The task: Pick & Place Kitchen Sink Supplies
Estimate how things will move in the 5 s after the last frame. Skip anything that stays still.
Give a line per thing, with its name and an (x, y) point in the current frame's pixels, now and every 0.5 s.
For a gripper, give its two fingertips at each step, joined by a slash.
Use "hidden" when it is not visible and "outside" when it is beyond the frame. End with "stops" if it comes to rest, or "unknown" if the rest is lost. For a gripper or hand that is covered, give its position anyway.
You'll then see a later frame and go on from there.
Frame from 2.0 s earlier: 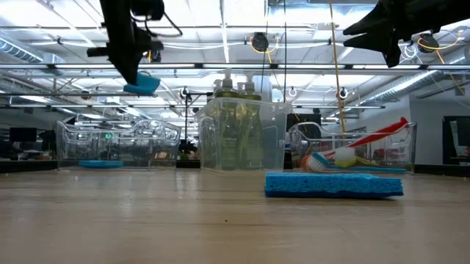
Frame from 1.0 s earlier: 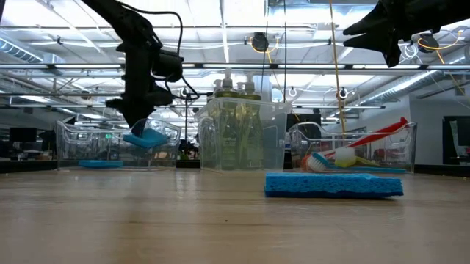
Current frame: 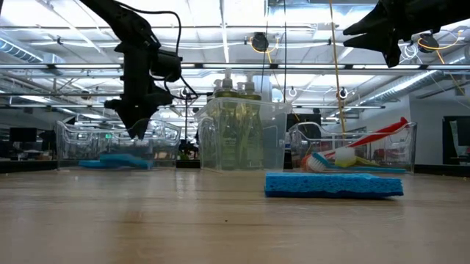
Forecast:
blue sponge: hidden hidden hidden hidden hidden hidden hidden hidden (9, 180) (52, 178) (57, 178)
robot's left gripper: (132, 139)/(139, 139) (111, 80)/(129, 73) (77, 32)/(106, 22) outside outside outside outside outside outside/(2, 197) (61, 120)/(97, 109) (8, 143)/(53, 144)

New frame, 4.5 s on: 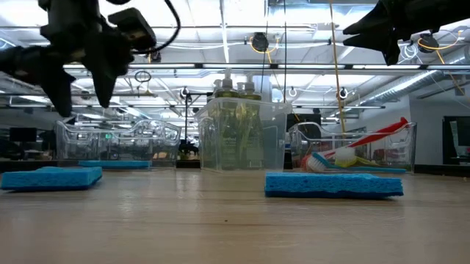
blue sponge: (52, 178) (57, 178) (61, 178) (65, 177) (136, 128) hidden hidden (131, 57) (117, 71) (116, 107) (108, 132)
robot's left gripper: (61, 120)/(97, 109) (8, 143)/(53, 144) outside/(40, 185) (31, 198)/(35, 198) (128, 129)/(129, 128) outside outside (151, 58)/(151, 58) (105, 70)/(105, 70) (110, 107)/(110, 107) (103, 129)/(103, 129)

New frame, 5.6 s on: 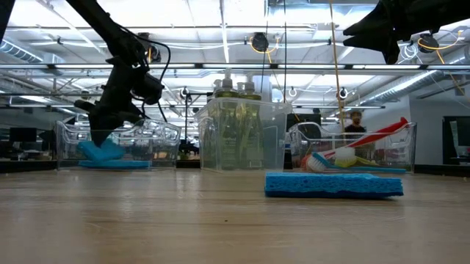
blue sponge: (101, 150) (92, 158) stops
robot's left gripper: (92, 144)/(93, 145) (88, 135)/(97, 138) (119, 80)/(136, 75) (166, 11)/outside (174, 15)/(178, 8) (172, 38)/(172, 38) (161, 46)/(161, 45) (140, 45)/(140, 44) (118, 53)/(119, 50) (111, 57)/(114, 48) (107, 59)/(111, 49)
robot's right gripper: (344, 36)/(344, 44) (344, 36)/(344, 44) (344, 36)/(344, 44) (344, 35)/(344, 43) (342, 22)/(342, 31) outside/(324, 0) (342, 49)/(334, 57) (343, 72)/(330, 84) (340, 83)/(318, 104) (326, 121)/(307, 138) (327, 183)/(313, 187)

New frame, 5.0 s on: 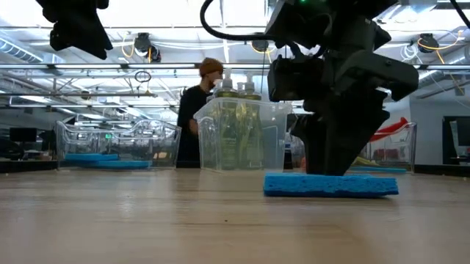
blue sponge: (330, 185) (316, 183) (246, 71) (224, 14) (223, 7) (225, 9) (227, 10) (229, 11) (229, 16) (225, 23) (181, 63)
robot's left gripper: (107, 59)/(111, 49) (106, 60)/(109, 50) (112, 43)/(115, 29) outside outside (207, 10)/outside (204, 32)/(212, 15) (214, 30)/(227, 1) (220, 38)/(233, 13) (224, 32)/(225, 31) (172, 60)/(172, 60)
robot's right gripper: (327, 183)/(313, 187) (318, 187)/(316, 188) (263, 107)/(263, 107) (226, 6)/(226, 6) (229, 4)/(229, 4) (234, 10)/(234, 10) (237, 13)/(237, 13) (239, 12)/(239, 12) (240, 17)/(240, 17) (239, 17)/(240, 17) (253, 49)/(258, 50)

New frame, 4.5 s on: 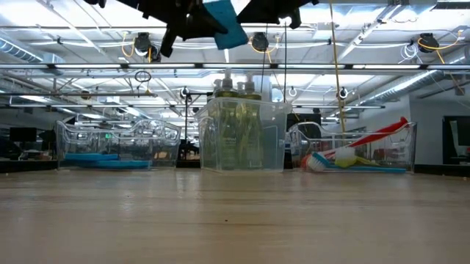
blue sponge: (225, 23) (181, 63) (144, 99) (142, 120) (140, 141) (138, 155) (136, 156) stops
robot's left gripper: (224, 32)/(225, 31) (172, 60)/(172, 60) (141, 106)/(142, 106) (138, 140)/(138, 140) (133, 153)/(137, 152) (127, 147)/(141, 144) (144, 90)/(159, 79) (161, 7)/outside outside outside (94, 23)/outside
robot's right gripper: (239, 17)/(240, 17) (253, 49)/(258, 50) (258, 41)/(263, 44) (258, 38)/(263, 41) (258, 36)/(263, 39) (258, 36)/(263, 39) (263, 30)/(268, 33) (311, 20)/(313, 23) (360, 40)/(361, 43) (380, 48)/(379, 54) (383, 56)/(383, 63)

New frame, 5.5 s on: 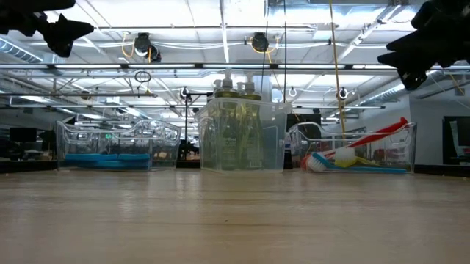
robot's left gripper: (95, 29)/(74, 5) (98, 42)/(77, 20) (96, 57)/(77, 32) (96, 57)/(79, 28) stops
robot's right gripper: (388, 50)/(381, 60) (386, 68)/(379, 78) (383, 72)/(376, 81) stops

